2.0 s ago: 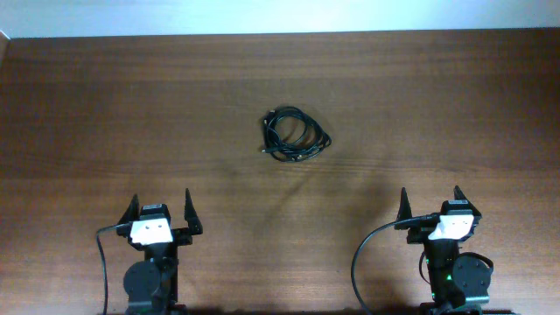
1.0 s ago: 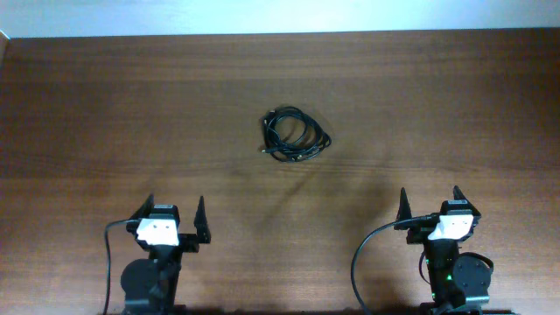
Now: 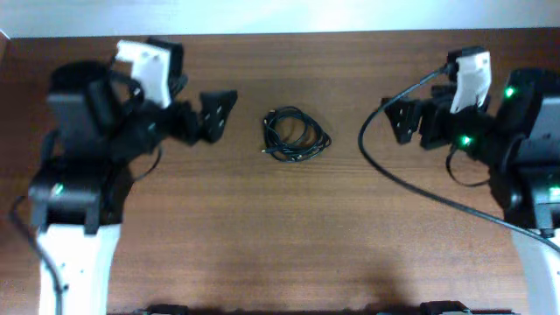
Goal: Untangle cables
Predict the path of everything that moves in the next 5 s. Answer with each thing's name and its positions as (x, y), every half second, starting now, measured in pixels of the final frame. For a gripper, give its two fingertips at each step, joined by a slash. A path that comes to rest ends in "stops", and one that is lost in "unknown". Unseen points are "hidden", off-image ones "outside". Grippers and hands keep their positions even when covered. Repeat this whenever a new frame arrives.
black cable 1: (296, 135) (296, 135) (296, 135) (296, 135) (296, 135) (296, 135) (293, 138) (252, 118) (232, 134) (218, 141) (193, 171)
black cable 2: (295, 137) (295, 137) (295, 137) (295, 137) (295, 137) (295, 138) (291, 140) (251, 122) (230, 138) (218, 148) (195, 182)
black cable with large plug: (294, 133) (294, 133) (294, 133) (294, 133) (294, 133) (294, 134) (293, 143) (262, 89) (237, 86) (217, 83) (189, 97)
robot's left gripper: (189, 78)/(235, 93) (245, 81)/(287, 90) (248, 135)/(274, 109) (263, 137)/(286, 110) (250, 131)/(266, 113) (258, 130)/(269, 120) (264, 124)/(264, 124) (244, 66)/(244, 66) (183, 39)/(183, 39) (179, 33)/(179, 33) (93, 57)/(93, 57)
robot's right gripper: (384, 100)/(430, 89) (373, 101)/(425, 89) (373, 124)/(425, 114) (373, 126)/(424, 115) (368, 126)/(417, 116) (368, 130)/(418, 120) (369, 131)/(418, 121) (325, 114)/(361, 85) (244, 163)/(264, 116) (201, 151)/(228, 111) (306, 79)/(306, 79)

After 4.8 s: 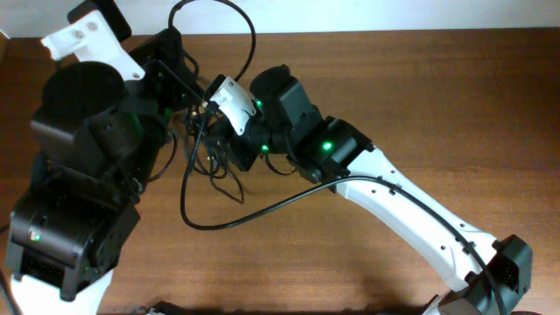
black cable 1: (213, 153) (170, 192) (186, 178) (254, 136) (364, 106) (437, 101) hidden (544, 18) (530, 42) (515, 66) (503, 85)
black cable 2: (215, 162) (172, 205) (185, 187) (248, 140) (307, 137) (311, 160) (311, 146) (312, 147) (309, 147) (305, 147) (302, 147)
black cable with large plug: (210, 88) (165, 107) (175, 105) (210, 88) (243, 95) (257, 134) (243, 144) (243, 144) (241, 145) stops
robot's left gripper: (176, 34)/(176, 34) (30, 81)/(30, 81) outside outside (154, 39)/(154, 39) (174, 76)/(174, 76) (179, 80)/(179, 80) (159, 77)/(159, 77) (154, 77)/(154, 77) (155, 75)/(155, 75) (157, 65)/(157, 65)
robot's right gripper: (203, 138)/(209, 129) (369, 71)/(369, 71) (250, 134)/(286, 103) (222, 141)/(222, 141) (396, 75)/(396, 75) outside outside outside outside outside (503, 84)/(535, 106)

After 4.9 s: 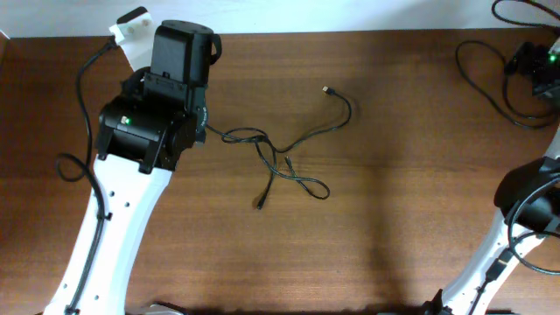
black cable 1: (503, 86) (502, 80) (501, 74) (501, 68) (504, 70) stops
black cable 2: (302, 147) (302, 147) (302, 148) (302, 148) (276, 148) (263, 149) (269, 149) (287, 149) (400, 115) (521, 114) (547, 138)
black cable with large plug: (238, 147) (238, 147) (238, 147) (238, 147) (223, 118) (213, 101) (208, 101) (240, 127) (264, 150) (240, 127) (223, 109)
robot's left gripper: (155, 65)/(155, 65) (159, 64)/(159, 64) (160, 62)/(161, 61) (160, 60)/(161, 60) (159, 19)/(159, 19) outside outside (171, 10)/(171, 10) (225, 64)/(225, 64) (184, 20)/(184, 20) (185, 24)/(185, 24)
robot's right gripper: (505, 71)/(538, 93) (511, 133)/(511, 133) (522, 116)/(522, 116) (540, 74)/(540, 74) (393, 47)/(441, 34) (228, 167)/(255, 134) (231, 168)/(235, 163) (254, 111)/(254, 111) (344, 68)/(344, 68) outside outside

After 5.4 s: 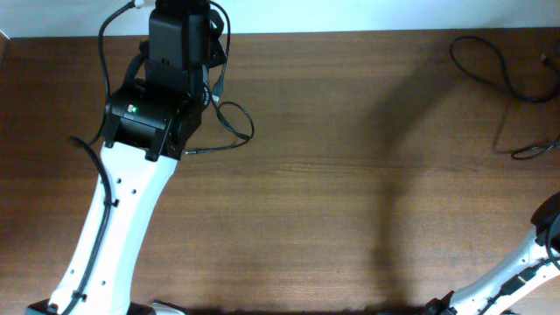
black cable 2: (536, 149) hidden hidden hidden (532, 125) (521, 132) (520, 133) (520, 133) (520, 133) (520, 133) hidden
black cable with large plug: (223, 109) (223, 109) (223, 109) (223, 109) (223, 109) (223, 109) (305, 77) (351, 78) (314, 66) (304, 72) (317, 70)
robot's left gripper: (185, 25)/(185, 25) (185, 25)/(185, 25) (185, 27)/(185, 27) (185, 27)/(185, 27) (185, 27)/(185, 27) (185, 23)/(185, 23) outside outside outside outside outside
robot's right gripper: outside outside outside outside outside outside (493, 35)/(540, 39) (427, 80)/(474, 70) (308, 113)/(335, 90) (310, 108)/(317, 102) (305, 99)/(305, 98)

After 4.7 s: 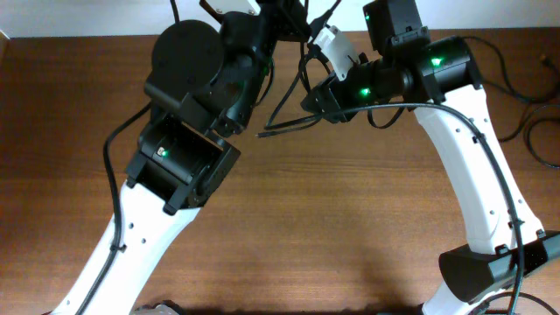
black cable with large plug: (304, 74) (328, 67) (363, 68) (396, 73) (402, 106) (385, 147) (385, 147) (385, 147) (385, 136) (355, 85) (334, 51)
robot's left gripper: outside outside (245, 32)/(298, 29) (378, 46)/(399, 76) (373, 63)/(364, 102) (320, 82)/(367, 86) (336, 164)/(372, 172) (341, 164)/(376, 174) (348, 152)/(348, 152) (320, 75)/(320, 75) (271, 18)/(271, 18)
robot's right gripper: (303, 104)/(318, 90) (322, 92)/(322, 92) (375, 72)/(375, 72) (408, 59)/(408, 59) (399, 66)/(446, 49) (409, 61)/(459, 54) (413, 68)/(465, 62) (414, 73)/(466, 67) (414, 74)/(466, 67) (376, 71)/(404, 49) (381, 58)/(395, 33)

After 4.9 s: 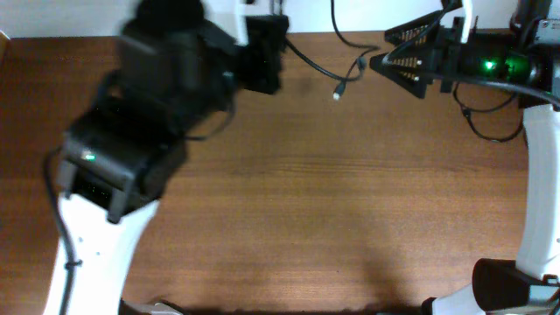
black cable with large plug: (333, 48) (338, 58) (343, 65) (337, 52) (327, 50) (338, 61) (348, 70) (348, 70) (325, 64) (335, 69) (336, 72)
robot's left gripper: (291, 25)/(291, 25) (313, 33)/(313, 33) (316, 34)/(316, 34) (307, 0)/(307, 0) (300, 1)/(300, 1) (314, 19)/(314, 19) (347, 42)/(347, 42) (346, 44)/(346, 44) (273, 29)/(273, 29) (308, 37)/(308, 37) (323, 48)/(323, 48)
robot's right gripper: (373, 61)/(385, 36) (382, 58)/(395, 34) (352, 53)/(374, 39) (332, 59)/(356, 51) (339, 56)/(339, 56) (337, 46)/(337, 46) (354, 38)/(367, 34) (368, 34)/(368, 34) (472, 31)/(472, 31) (348, 37)/(378, 24) (327, 44)/(358, 26)

